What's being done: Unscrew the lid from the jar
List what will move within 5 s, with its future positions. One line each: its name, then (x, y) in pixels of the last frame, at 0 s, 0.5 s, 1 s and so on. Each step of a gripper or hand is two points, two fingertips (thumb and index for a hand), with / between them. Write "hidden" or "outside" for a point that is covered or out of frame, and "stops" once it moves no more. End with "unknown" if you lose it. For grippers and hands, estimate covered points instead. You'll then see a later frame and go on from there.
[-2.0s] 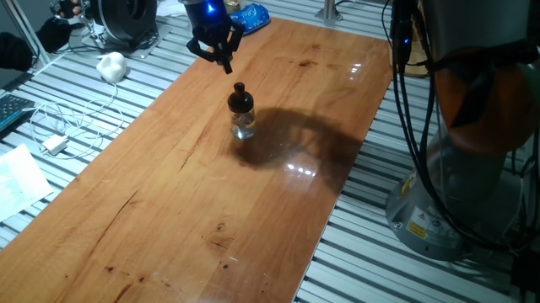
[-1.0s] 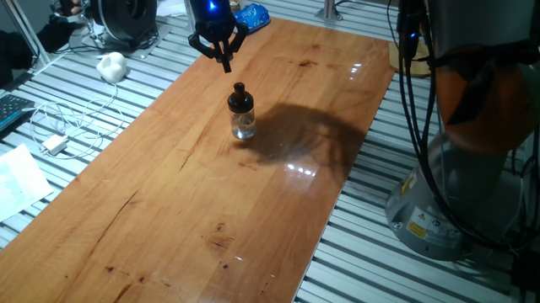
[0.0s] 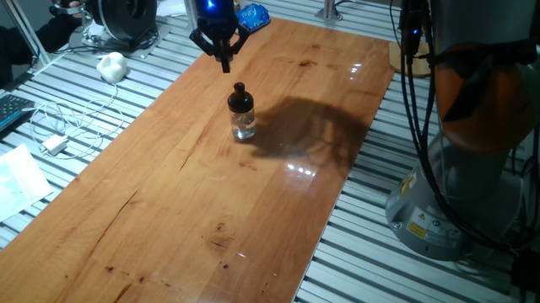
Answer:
gripper: (228, 72)/(228, 72) (227, 72)/(228, 72) (222, 71)/(234, 72) (222, 72)/(234, 72) (222, 71)/(234, 72) (222, 71)/(234, 73) (222, 71)/(234, 72) (222, 71)/(234, 72) (221, 70)/(241, 72) (222, 73)/(242, 76) (223, 76)/(242, 79)

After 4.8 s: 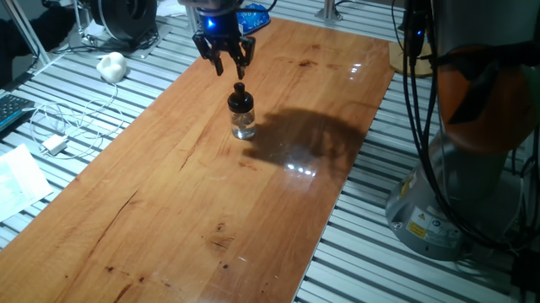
human hand on the left: outside (65, 5)/(73, 2) (66, 7)/(75, 3) (66, 9)/(76, 4) (66, 11)/(76, 5) (67, 13)/(78, 6) (68, 14)/(79, 7) stops
gripper: (222, 75)/(241, 78) (225, 78)/(242, 83) (226, 82)/(244, 88) (224, 82)/(246, 91) (225, 87)/(246, 95) (225, 91)/(246, 100) (225, 94)/(246, 104) (226, 95)/(246, 105) (226, 95)/(247, 105) (228, 97)/(249, 107) (229, 98)/(249, 108)

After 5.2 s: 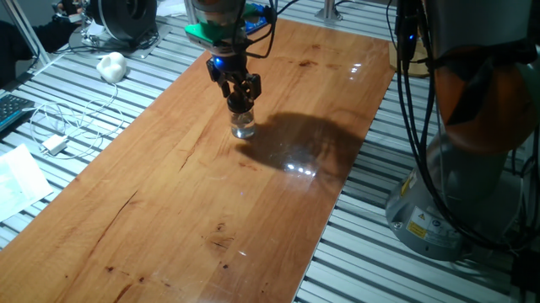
human hand on the right: outside outside outside outside outside outside outside outside (369, 16)/(362, 18) (364, 39)/(357, 45) (349, 26)/(343, 30)

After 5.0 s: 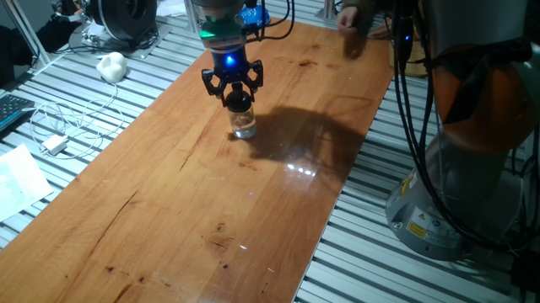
human hand on the right: (349, 26)/(343, 30) (278, 100)/(262, 97) (257, 131)/(229, 126) (254, 133)/(230, 128) (253, 134)/(230, 129) (252, 134)/(230, 129) (253, 134)/(230, 129) (253, 134)/(230, 129) (253, 134)/(230, 129) (262, 113)/(246, 110) (291, 84)/(279, 82)
gripper: (227, 107)/(251, 103) (227, 106)/(251, 102) (226, 107)/(251, 102) (226, 107)/(250, 102) (226, 108)/(249, 101) (227, 110)/(248, 100) (228, 109)/(247, 97) (229, 109)/(245, 95) stops

